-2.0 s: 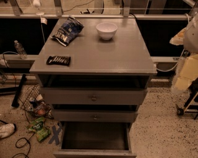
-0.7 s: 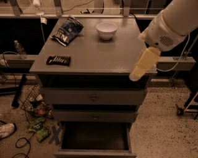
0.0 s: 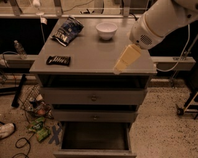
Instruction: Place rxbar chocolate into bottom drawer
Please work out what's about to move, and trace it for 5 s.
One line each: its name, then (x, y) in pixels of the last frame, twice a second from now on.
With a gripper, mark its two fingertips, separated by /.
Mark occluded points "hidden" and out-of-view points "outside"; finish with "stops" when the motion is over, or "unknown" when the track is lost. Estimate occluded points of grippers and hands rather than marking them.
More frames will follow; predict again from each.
black rxbar chocolate bar: (58, 60) (58, 60) (58, 60) (58, 60) (58, 60) (58, 60) (58, 60) (58, 60) (58, 60) (61, 59) (63, 57)
robot gripper with yellow fingers: (116, 72)/(128, 34) (104, 66)/(117, 32) (80, 60)/(93, 31) (63, 63)/(74, 38) (56, 66)/(65, 42) (53, 66)/(61, 44) (52, 65)/(60, 45) (52, 66)/(59, 48) (54, 66)/(58, 53) (57, 63)/(60, 53) (59, 60)/(62, 53)

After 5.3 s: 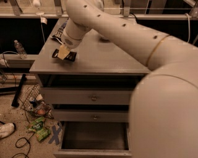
black rxbar chocolate bar: (64, 55) (70, 55) (74, 64) (77, 75) (82, 79) (88, 98) (92, 111) (92, 120) (93, 127) (94, 133) (97, 130)
robot gripper with yellow fingers: (61, 59)/(63, 53) (67, 59)/(69, 53) (71, 68)/(73, 62) (74, 79)/(76, 73) (79, 84)/(80, 77) (85, 101)/(87, 95) (89, 115)/(90, 109) (89, 123)/(91, 117) (90, 130)/(91, 124) (92, 136)/(93, 131) (94, 132)/(95, 127)

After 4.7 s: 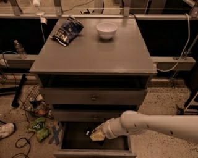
black rxbar chocolate bar: (95, 136) (96, 130) (92, 128) (92, 128) (92, 128) (92, 128) (92, 128) (92, 128) (92, 128) (92, 128) (90, 133)
robot gripper with yellow fingers: (92, 139)/(93, 133) (93, 131)/(94, 127) (88, 129)/(89, 125) (88, 129)/(89, 125) (88, 129)/(89, 125) (88, 129)/(89, 125) (88, 129)/(89, 125) (88, 129)/(89, 125) (88, 129)/(89, 125) (88, 129)/(89, 125) (87, 131)/(90, 123)

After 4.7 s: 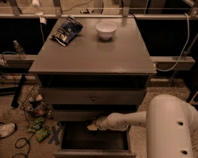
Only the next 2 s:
black rxbar chocolate bar: (92, 128) (89, 135) (86, 143) stops
robot gripper with yellow fingers: (88, 129)/(89, 125) (86, 132)/(90, 122) (84, 135)/(91, 118) stops

